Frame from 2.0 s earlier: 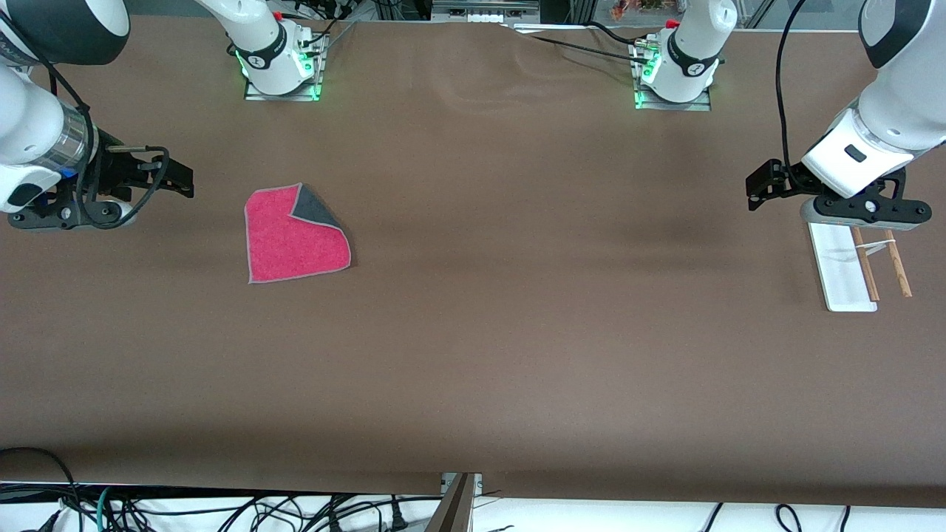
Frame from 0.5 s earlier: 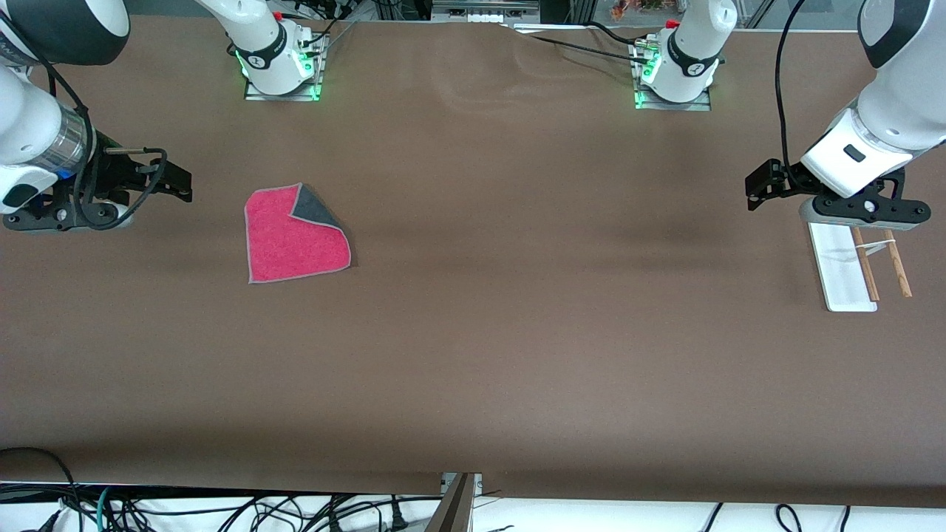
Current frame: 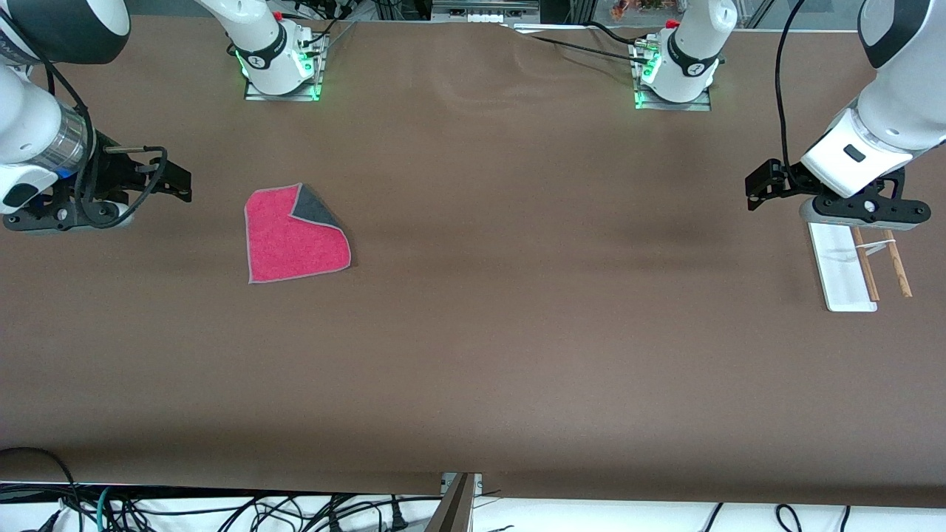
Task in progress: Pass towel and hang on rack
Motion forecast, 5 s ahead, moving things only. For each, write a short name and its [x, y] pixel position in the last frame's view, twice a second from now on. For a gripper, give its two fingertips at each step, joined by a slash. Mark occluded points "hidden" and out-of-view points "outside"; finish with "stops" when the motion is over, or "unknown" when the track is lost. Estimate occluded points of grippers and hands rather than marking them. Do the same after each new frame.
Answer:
robot's right gripper: [130, 201]/[187, 197] [138, 202]/[195, 195] [146, 203]/[203, 196] [145, 203]/[202, 196] [175, 220]/[229, 213] [281, 257]/[325, 254] [327, 251]/[366, 250] [331, 250]/[366, 250] [335, 250]/[362, 250] [335, 251]/[360, 251] [344, 253]/[352, 253]

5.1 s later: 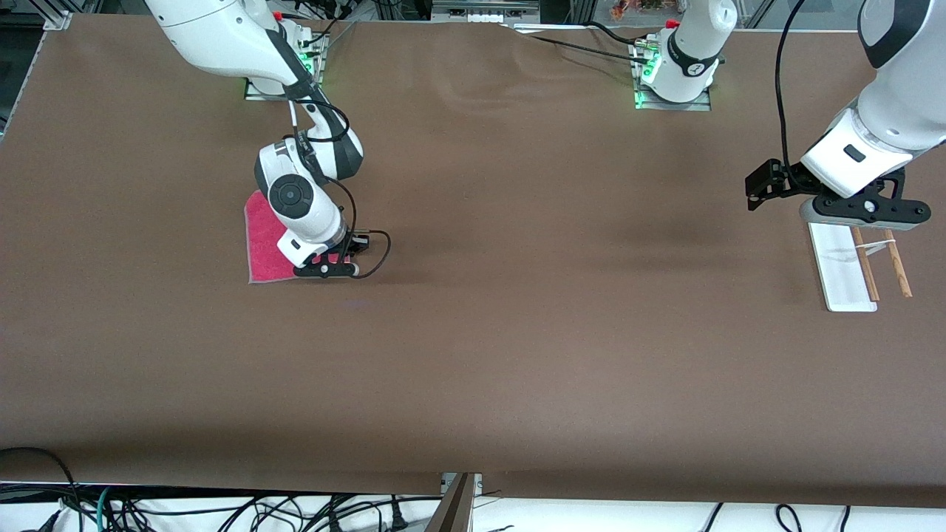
pink and grey towel: [294, 236] [296, 236] [337, 251] [386, 257] [451, 236] [495, 232] [535, 238] [562, 242] [568, 244] [568, 245] [574, 250]
robot's left gripper: [752, 202]/[814, 206] [752, 202]/[814, 206] [752, 202]/[814, 206] [752, 202]/[814, 206] [743, 195]/[802, 201] [696, 183]/[742, 208] [653, 197]/[669, 237] [610, 215]/[609, 260] [588, 225]/[585, 272] [565, 231]/[563, 254] [566, 244]/[566, 245]
robot's right gripper: [345, 253]/[351, 253] [347, 255]/[348, 255] [351, 246]/[352, 246] [395, 223]/[396, 223] [440, 205]/[440, 205] [492, 201]/[492, 202] [541, 206]/[541, 206] [578, 205]/[578, 205] [581, 205]/[581, 205] stops

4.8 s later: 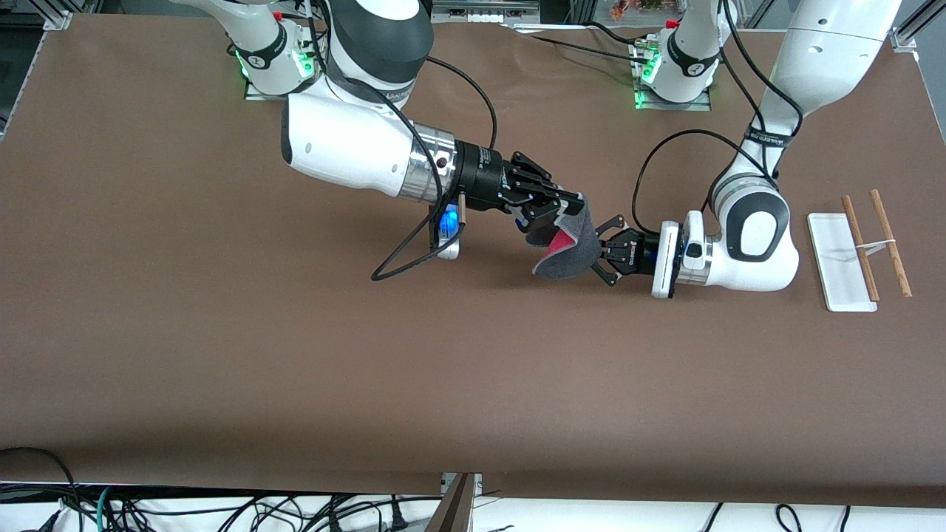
pink and grey towel: [568, 244] [584, 257] [607, 265] [674, 281] [779, 265] [812, 258] [846, 251] [878, 244] [873, 242] [868, 242] [865, 242]
robot's left gripper: [565, 243]/[564, 245] [567, 244]/[567, 245] [599, 249]/[599, 250] [691, 247]/[690, 248] [824, 223]/[824, 224] [923, 190]/[923, 191] outside outside [944, 213]/[944, 214] [935, 214]/[944, 231] outside
robot's right gripper: [581, 205]/[581, 207] [557, 208]/[564, 238] [471, 237]/[476, 290] [400, 223]/[418, 260] [252, 179]/[281, 193] [163, 177]/[213, 179] [130, 202]/[185, 201] [126, 201]/[182, 199] stops

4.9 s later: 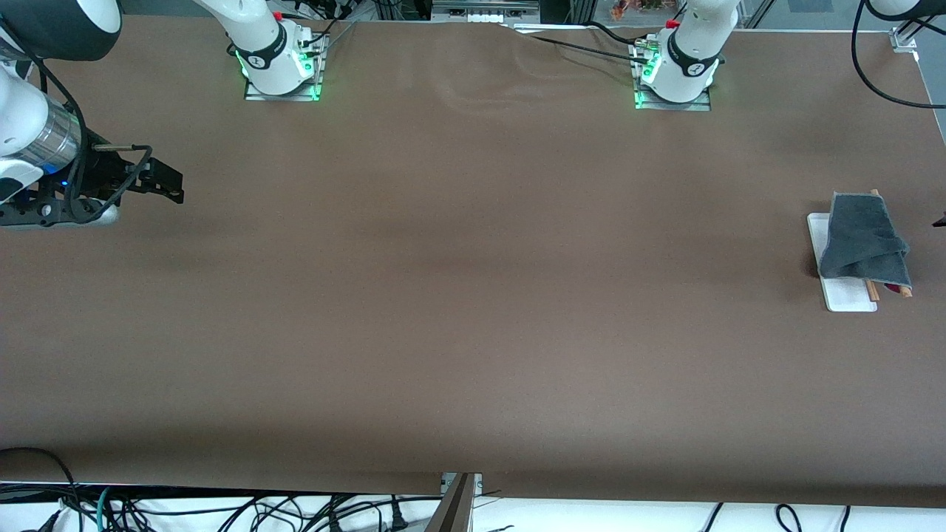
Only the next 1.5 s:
robot's left gripper: outside outside [885, 215]/[937, 247] [770, 218]/[831, 231]

